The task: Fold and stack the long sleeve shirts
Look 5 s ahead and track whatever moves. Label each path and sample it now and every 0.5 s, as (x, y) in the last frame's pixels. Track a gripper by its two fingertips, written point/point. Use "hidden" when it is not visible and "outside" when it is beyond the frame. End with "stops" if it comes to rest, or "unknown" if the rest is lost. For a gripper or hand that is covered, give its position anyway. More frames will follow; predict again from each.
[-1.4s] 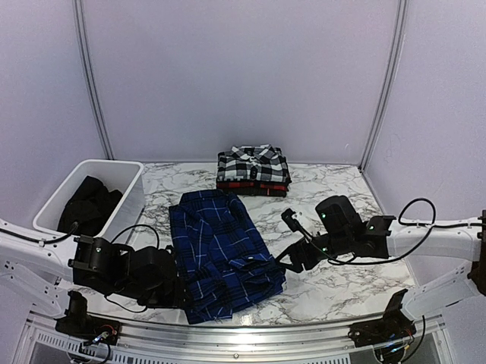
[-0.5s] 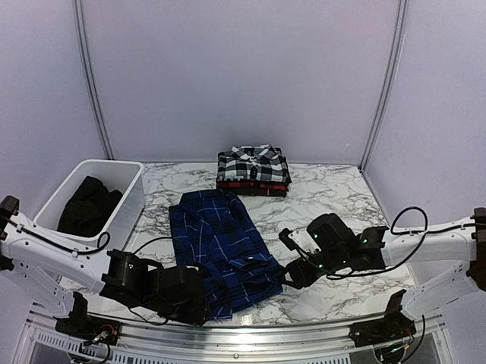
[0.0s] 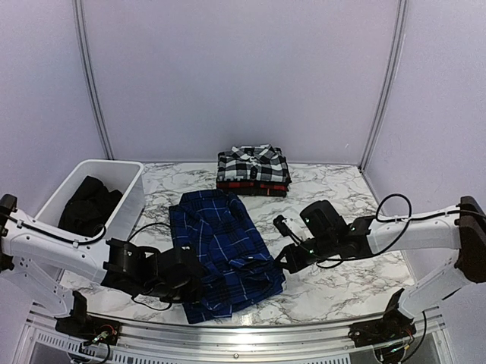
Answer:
robot's left gripper: (200, 292)/(203, 292) (189, 267)/(192, 266) (180, 249)/(201, 242) (176, 237)/(190, 232) (170, 281)/(173, 281) (193, 284)/(202, 283) (195, 256)/(204, 254) (202, 251)/(211, 249) (201, 244)/(211, 242) (199, 243)/(208, 243) (192, 249)/(201, 248)
robot's right gripper: (275, 263)/(275, 263) (259, 236)/(259, 236) (250, 225)/(263, 222) (256, 240)/(261, 235) (237, 271)/(238, 270) (231, 237)/(235, 236) (240, 229)/(252, 225) (277, 271)/(288, 266) (274, 302)/(285, 295) (271, 249)/(282, 248) (263, 237)/(263, 237)

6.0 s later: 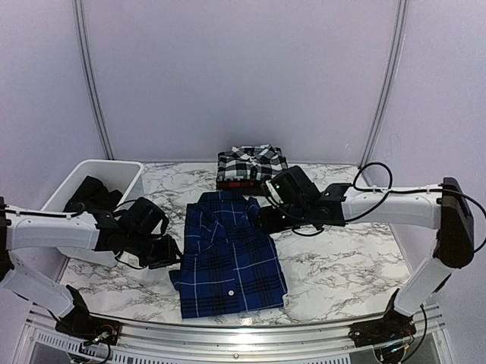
robot's left gripper: (172, 262)/(183, 259) (191, 251)/(192, 251) (209, 260)/(209, 260) (217, 280)/(218, 280) (217, 280)/(219, 280) (177, 249)/(188, 247) (166, 272)/(181, 270) (184, 266)/(185, 266) (202, 256)/(202, 256) (197, 261)/(200, 261) (193, 253)/(201, 252)
robot's right gripper: (255, 223)/(269, 220) (237, 236)/(250, 232) (230, 234)/(243, 231) (225, 239)/(240, 236) (220, 259)/(226, 257) (236, 260)/(236, 260) (239, 262)/(239, 262) (239, 261)/(239, 261) (236, 260)/(236, 260) (222, 249)/(230, 246) (225, 252)/(243, 244)

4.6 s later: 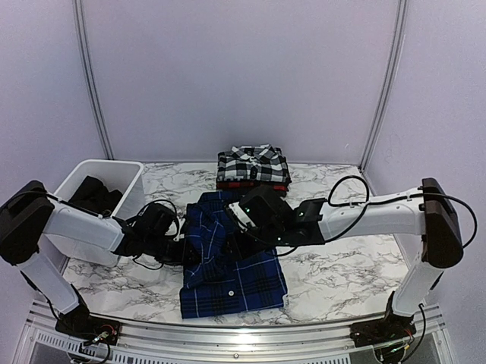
robot's left gripper: (195, 259)/(200, 259) (193, 250)/(202, 250) (188, 229)/(199, 229) (171, 215)/(178, 214) (185, 255)/(187, 255) (192, 263)/(193, 263) (193, 255)/(195, 255) (199, 245)/(200, 245) (225, 215)/(227, 215) (228, 229)/(229, 229) (226, 226)/(229, 226)
robot's right gripper: (221, 251)/(232, 247) (226, 254)/(244, 245) (222, 287)/(228, 281) (196, 259)/(207, 253) (224, 247)/(240, 242) (252, 257)/(266, 255) (245, 234)/(260, 232) (247, 210)/(255, 210) (255, 216)/(264, 217) (266, 219)/(280, 221) (259, 220)/(268, 221)

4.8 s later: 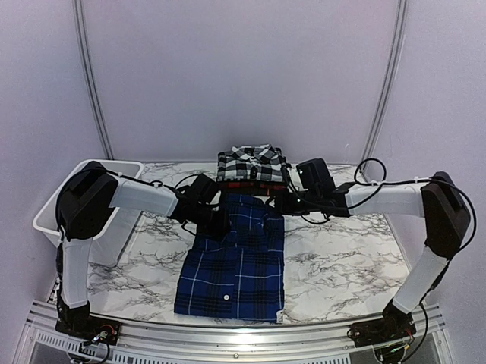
robot's left gripper: (227, 229)/(229, 229) (214, 213)/(219, 213) (200, 280)/(200, 280) (195, 285)/(197, 285) (178, 291)/(182, 291) (172, 308)/(179, 308) (171, 312)/(179, 313) (172, 313)/(180, 316) (172, 311)/(181, 315) (175, 312)/(178, 314) (189, 294)/(189, 294)
robot's right gripper: (266, 205)/(275, 206) (241, 251)/(249, 250) (233, 300)/(243, 300) (253, 304)/(262, 305) (276, 320)/(285, 320) (277, 322)/(288, 321) (268, 323)/(280, 320) (267, 327)/(278, 323) (269, 327)/(278, 323) (275, 325)/(276, 325) (269, 310)/(269, 310)

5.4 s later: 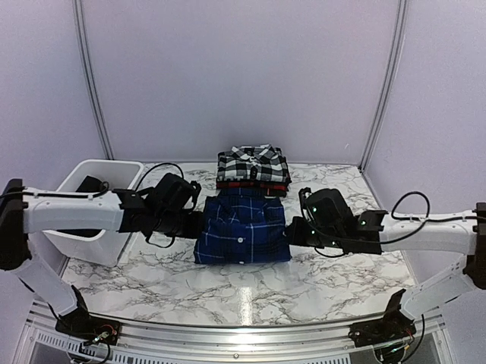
blue plaid shirt: (243, 229) (244, 225) (245, 223) (247, 222) (248, 219) (248, 217) (248, 231) (251, 233) (251, 216) stops
robot's left gripper: (202, 228)/(202, 228) (213, 233)/(213, 233) (207, 273)/(207, 273) (208, 234)/(208, 234) (210, 203)/(210, 203) (211, 202)/(211, 202) (215, 220)/(215, 220) (211, 212)/(211, 212) (215, 189)/(215, 189) (209, 195)/(217, 193) (214, 186)/(223, 184)
robot's right gripper: (286, 231)/(286, 231) (274, 233)/(274, 233) (277, 280)/(277, 280) (286, 229)/(286, 229) (281, 192)/(281, 192) (281, 194)/(281, 194) (285, 223)/(285, 223) (290, 203)/(290, 203) (290, 193)/(290, 193) (286, 193)/(297, 195) (266, 185)/(278, 186)

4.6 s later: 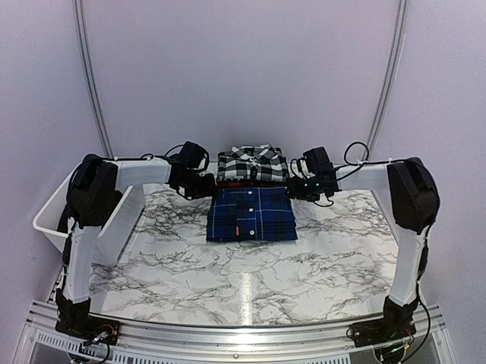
blue plaid shirt: (251, 215) (252, 216) (252, 217) (255, 242) (256, 243) (256, 243) (257, 243) (258, 244) stops
robot's left gripper: (207, 194)/(217, 192) (218, 189)/(226, 188) (237, 219)/(243, 219) (226, 247)/(234, 246) (238, 216)/(244, 215) (233, 228)/(238, 227) (228, 222)/(233, 222) (206, 233)/(214, 232) (203, 244)/(214, 242) (207, 245)/(220, 242) (218, 248)/(225, 246)
robot's right gripper: (286, 192)/(298, 195) (264, 189)/(276, 189) (263, 219)/(276, 219) (267, 245)/(281, 243) (268, 208)/(276, 208) (278, 225)/(286, 224) (254, 235)/(267, 232) (259, 253)/(279, 247) (289, 258)/(305, 257) (297, 246)/(314, 248) (297, 246)/(313, 248)

